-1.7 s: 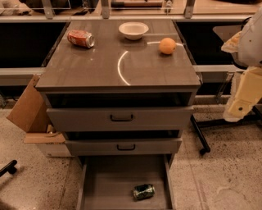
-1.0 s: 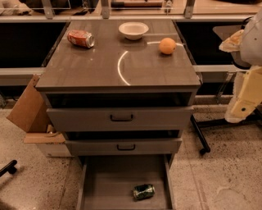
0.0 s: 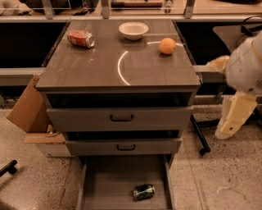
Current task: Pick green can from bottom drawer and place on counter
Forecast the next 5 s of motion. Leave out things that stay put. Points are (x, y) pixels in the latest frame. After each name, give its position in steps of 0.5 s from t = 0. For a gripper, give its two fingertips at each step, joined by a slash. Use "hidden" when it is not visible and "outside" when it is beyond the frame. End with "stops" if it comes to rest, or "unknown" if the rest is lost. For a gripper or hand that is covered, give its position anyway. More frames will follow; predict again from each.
robot gripper: (206, 65)/(219, 137) (197, 91)/(210, 149) (192, 104)/(206, 156) (188, 109)/(205, 161) (185, 114)/(203, 167) (184, 116)/(202, 168) (181, 122)/(199, 171) (172, 135)/(190, 180) (168, 141)/(185, 186) (166, 144)/(183, 188) (162, 150)/(179, 192)

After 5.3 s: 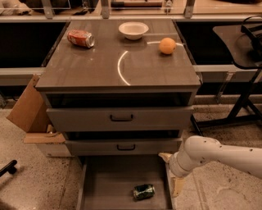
robot gripper: (159, 154)/(174, 196) (158, 155)/(174, 197) (154, 156)/(169, 197) (150, 159)/(164, 198) (146, 163)/(160, 201) (145, 164)/(158, 202) (143, 167)/(155, 204) (142, 170)/(152, 206) (140, 174)/(149, 208) (139, 182)/(144, 202) (139, 183)/(142, 200)

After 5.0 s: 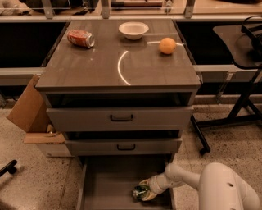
green can: (144, 192) (148, 187) (155, 179) (160, 172) (160, 174) (158, 176) (156, 177) (155, 171) (156, 165) (156, 156) (155, 152)
robot gripper: (139, 183)/(142, 200) (143, 180)/(148, 196) (150, 171)/(156, 188) (154, 164)/(161, 181) (154, 165)/(162, 183) (151, 167)/(160, 185) (149, 168)/(159, 187) (148, 163)/(158, 182) (149, 155)/(157, 176) (147, 147)/(157, 168) (146, 142)/(157, 164)

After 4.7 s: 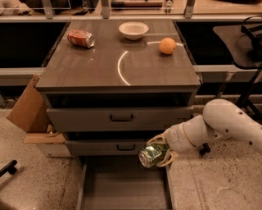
green can: (156, 154) (155, 151) (157, 139) (160, 123) (161, 113) (163, 103) (165, 86) (164, 76) (160, 71) (153, 65) (146, 61)
robot gripper: (147, 144)/(157, 166) (146, 141)/(157, 163) (149, 129)/(157, 151) (153, 112)/(159, 136) (154, 102)/(160, 126) (157, 90)/(162, 115) (160, 73)/(161, 99) (160, 63)/(159, 89) (155, 58)/(155, 83) (149, 53)/(148, 75) (142, 50)/(140, 71)

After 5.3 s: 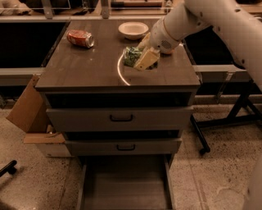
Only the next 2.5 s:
robot gripper: (137, 49)/(135, 68) (136, 51)/(133, 68) (138, 50)/(133, 67) (139, 48)/(135, 68) (141, 46)/(136, 70) (142, 44)/(137, 71)

